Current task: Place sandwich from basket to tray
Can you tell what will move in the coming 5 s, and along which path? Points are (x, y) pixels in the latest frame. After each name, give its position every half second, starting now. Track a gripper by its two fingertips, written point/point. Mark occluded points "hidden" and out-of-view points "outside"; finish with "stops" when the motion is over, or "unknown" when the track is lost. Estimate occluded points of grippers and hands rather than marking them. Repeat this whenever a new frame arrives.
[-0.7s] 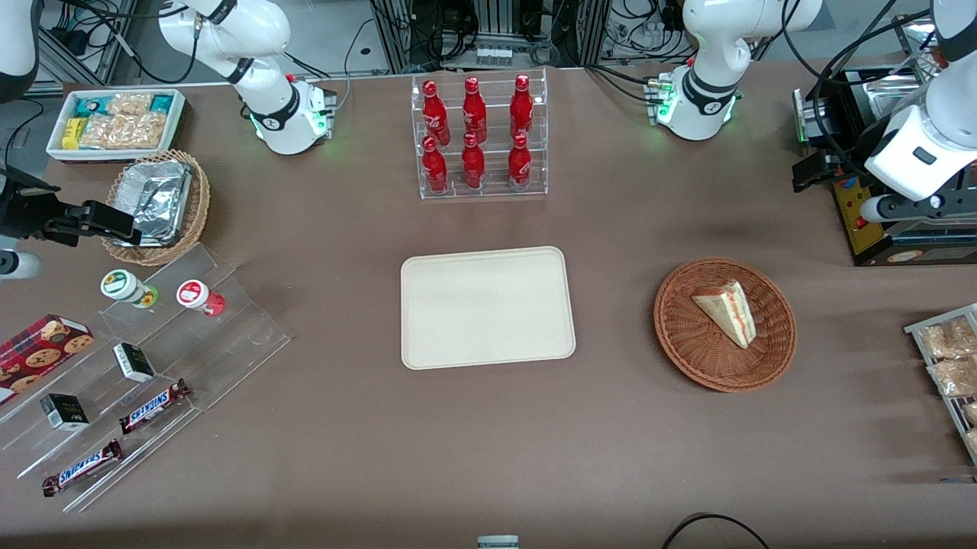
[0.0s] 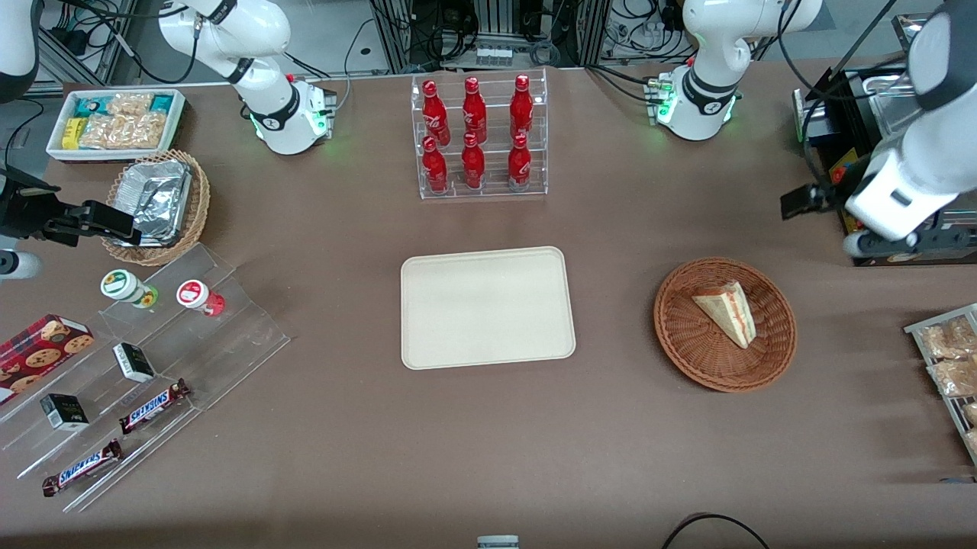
wedge sandwich: (728, 311) (728, 311) (728, 311) (728, 311) (728, 311) (728, 311) (728, 311) (730, 312) (700, 314) (635, 316) (563, 313)
gripper: (785, 213)/(843, 209) (762, 269)/(813, 265) (739, 302)/(784, 293) (729, 301)/(769, 283) (727, 303)/(759, 279) (720, 312)/(750, 287) (715, 314)/(743, 290) (721, 300)/(731, 291) (702, 302)/(708, 299) (636, 298)/(643, 296) (554, 294)/(561, 292)

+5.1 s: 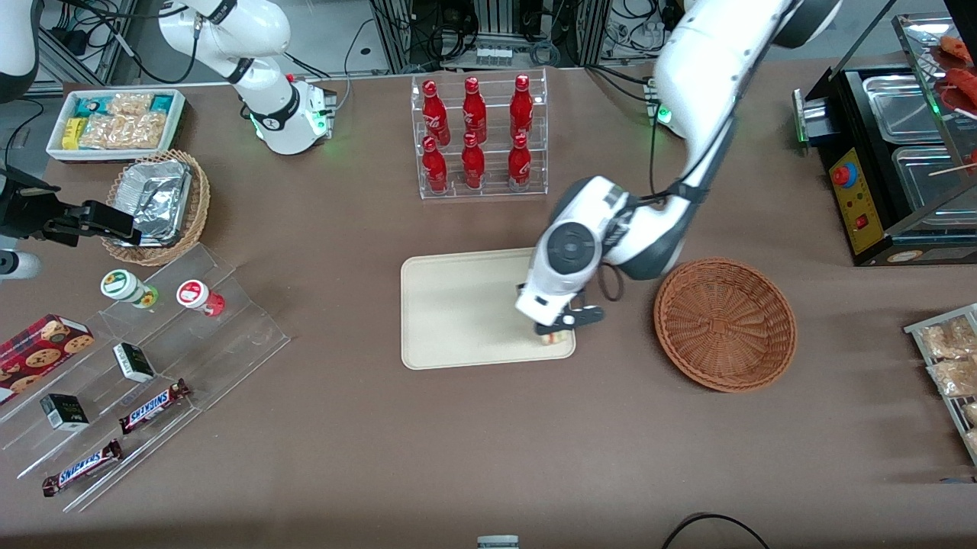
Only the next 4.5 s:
wedge sandwich: (551, 313) (525, 309) (499, 305) (488, 302) stops
gripper: (542, 293)/(549, 291) (486, 287)/(493, 286) (477, 289)/(484, 287) (484, 285)/(490, 283) (485, 285)/(492, 284) (468, 289)/(501, 281) (492, 289)/(537, 280) (591, 307)/(642, 303) (688, 278)/(742, 280) (727, 235)/(785, 236)

